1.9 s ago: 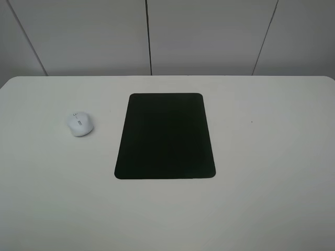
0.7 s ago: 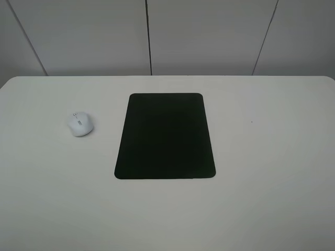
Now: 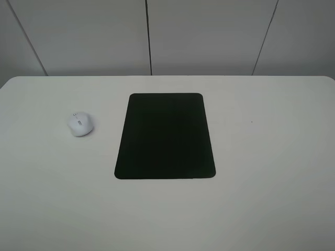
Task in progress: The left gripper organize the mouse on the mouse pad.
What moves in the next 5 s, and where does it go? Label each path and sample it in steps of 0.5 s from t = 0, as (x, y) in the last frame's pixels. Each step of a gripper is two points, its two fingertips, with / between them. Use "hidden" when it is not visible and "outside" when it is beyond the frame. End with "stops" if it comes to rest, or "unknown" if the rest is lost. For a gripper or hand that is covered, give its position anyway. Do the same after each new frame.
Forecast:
left gripper: outside outside outside outside outside outside (10, 107)/(45, 101) (54, 96)/(83, 87) (57, 104)/(84, 93) (59, 114)/(85, 103) (60, 123)/(86, 113)

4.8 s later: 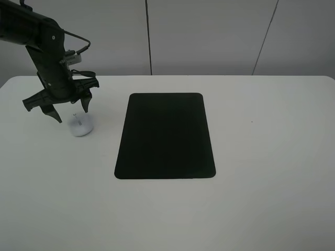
white computer mouse: (80, 124) (80, 124) (80, 124) (80, 124) (80, 124) (81, 124) (83, 124) (84, 124) (84, 125) (83, 122) (79, 113)
left gripper: (61, 122)/(86, 112) (59, 124)/(85, 114) (59, 125)/(86, 114) (61, 126)/(89, 114) (63, 127)/(92, 114) (67, 129)/(93, 117) (71, 132)/(95, 120) (74, 134)/(96, 123) (75, 135)/(97, 123) (73, 131)/(96, 121) (68, 120)/(93, 113)

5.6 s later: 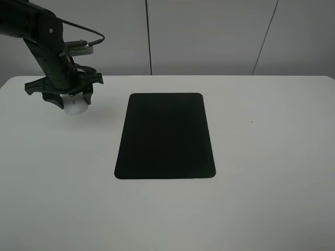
white computer mouse: (74, 102) (96, 91) (118, 80) (138, 96) (158, 113) (167, 120) stops
left gripper: (63, 109)/(90, 104) (85, 96)/(111, 93) (106, 84)/(133, 82) (126, 100)/(152, 99) (146, 117)/(171, 116) (156, 125)/(180, 124) (156, 125)/(180, 124) (156, 125)/(180, 124) (155, 125)/(182, 124) (154, 121)/(183, 120) (153, 99)/(183, 98)

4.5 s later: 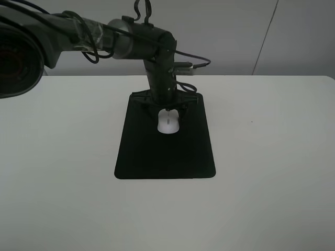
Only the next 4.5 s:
left gripper: (154, 120)/(183, 119) (152, 98)/(182, 98) (126, 86)/(155, 91) outside outside outside outside outside outside outside

